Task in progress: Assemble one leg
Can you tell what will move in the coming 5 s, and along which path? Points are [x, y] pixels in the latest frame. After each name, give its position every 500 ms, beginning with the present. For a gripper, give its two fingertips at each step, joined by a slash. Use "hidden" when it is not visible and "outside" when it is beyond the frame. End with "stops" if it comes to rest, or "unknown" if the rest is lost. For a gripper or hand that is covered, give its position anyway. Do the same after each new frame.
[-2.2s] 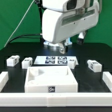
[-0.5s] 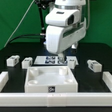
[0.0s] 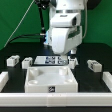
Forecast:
white square tabletop: [51, 80] [51, 80] [51, 80] [51, 80] [51, 80] [51, 80] [51, 80] [53, 80] [65, 81] [76, 82] [81, 83]
gripper: [66, 63]/[73, 58] [67, 66]/[69, 61] [66, 67]/[66, 62] [57, 68]/[55, 62] [53, 74]/[51, 67] [53, 74]/[52, 69] [52, 71]/[52, 71] [52, 71]/[52, 71] [65, 72]/[65, 72] [78, 75]/[78, 75] [84, 76]/[84, 75]

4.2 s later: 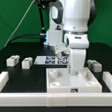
white square tabletop: [73, 82] [78, 82] [83, 83] [86, 84] stops
gripper: [72, 73]/[72, 73] [81, 76]/[81, 75] [85, 76]/[85, 75] [86, 77]/[84, 74] [87, 80]/[83, 72] [90, 71]/[87, 65] [91, 66]/[89, 60] [88, 66]/[93, 61] [89, 64]/[103, 62] [91, 63]/[106, 62] [88, 62]/[103, 61]

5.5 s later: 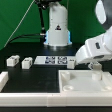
white table leg: [95, 66] [95, 66] [95, 66] [94, 66] [94, 66] [94, 59] [96, 57] [97, 56] [97, 55] stops
gripper: [89, 63]/[103, 61] [88, 64]/[102, 62] [87, 66]/[101, 64] [89, 67]/[98, 65] [90, 66]/[96, 65] [91, 59]/[97, 58] [92, 55]/[98, 54] [93, 54]/[100, 53] [93, 54]/[100, 53] [92, 54]/[99, 53] [90, 53]/[98, 53]

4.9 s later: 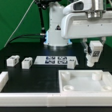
white table leg: [94, 53] [104, 59] [110, 62] [108, 66] [107, 69] [108, 73] [109, 76] [108, 77] stops
gripper: [90, 52]/[98, 51] [102, 59]/[111, 58] [105, 61]/outside [107, 63]/outside [102, 67]/[111, 66] [104, 71]/outside [103, 75]/outside [103, 75]/outside [98, 76]/outside [97, 72]/outside [96, 71]/outside

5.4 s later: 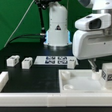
white square tabletop: [86, 83] [86, 83] [86, 83] [83, 83] [85, 83] [86, 83] [86, 83] [86, 83] [86, 83] [85, 83] [84, 83]
white table leg: [108, 77] [108, 77] [108, 77] [105, 77] [106, 77] [107, 77] [106, 77] [106, 77] [106, 77] [105, 77] [105, 77]
gripper: [98, 71]/outside [96, 72]/outside [93, 73]/outside [99, 72]/[109, 71] [100, 72]/[110, 72] [102, 71]/[111, 73] [103, 70]/outside [99, 70]/outside [92, 74]/outside [95, 75]/[111, 72] [98, 74]/[107, 73]

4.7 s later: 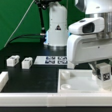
white table leg: [104, 77] [105, 77] [106, 77] [107, 78] [107, 78] stops
gripper: [97, 75]/[109, 72] [99, 74]/[109, 73] [101, 74]/[111, 75] [102, 73]/outside [98, 73]/outside [95, 75]/outside [101, 75]/outside [104, 74]/outside [103, 74]/outside [104, 73]/outside [104, 72]/outside

